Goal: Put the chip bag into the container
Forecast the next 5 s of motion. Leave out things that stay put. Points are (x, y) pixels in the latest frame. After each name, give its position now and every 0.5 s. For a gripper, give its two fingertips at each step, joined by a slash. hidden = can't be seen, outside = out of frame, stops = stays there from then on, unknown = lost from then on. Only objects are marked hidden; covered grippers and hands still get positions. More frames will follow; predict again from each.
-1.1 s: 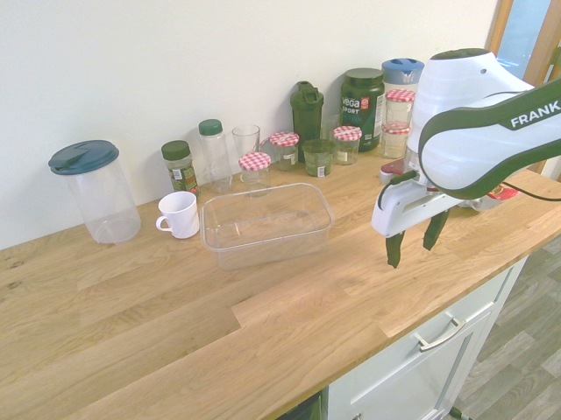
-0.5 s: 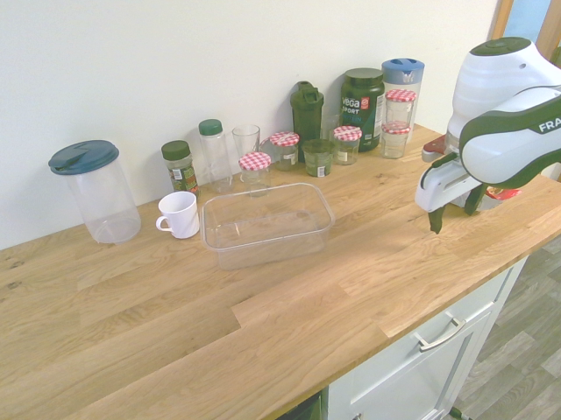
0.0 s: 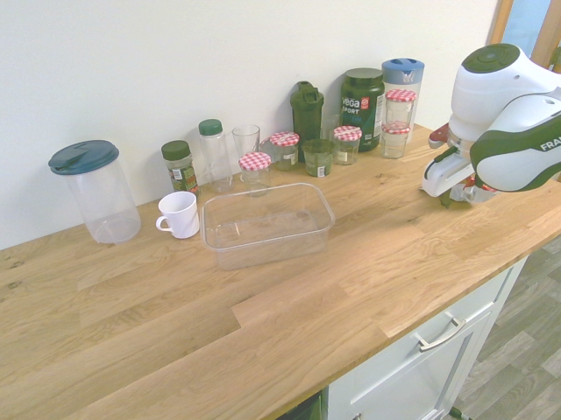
red and silver chip bag: (467, 188) (462, 178) (460, 178) (459, 180) (457, 181) (434, 168) (396, 146) (338, 152) hidden (300, 213) (279, 224)
robot gripper: (446, 207)/(475, 189) (449, 187)/(477, 170) (444, 190)/(472, 173) (445, 187)/(463, 175) (445, 183)/(454, 178) (424, 169)/(429, 165) (388, 147)/(394, 144) (322, 164)/(327, 161) (294, 198)/(299, 193) (278, 223)/(283, 219) (257, 238)/(261, 234)

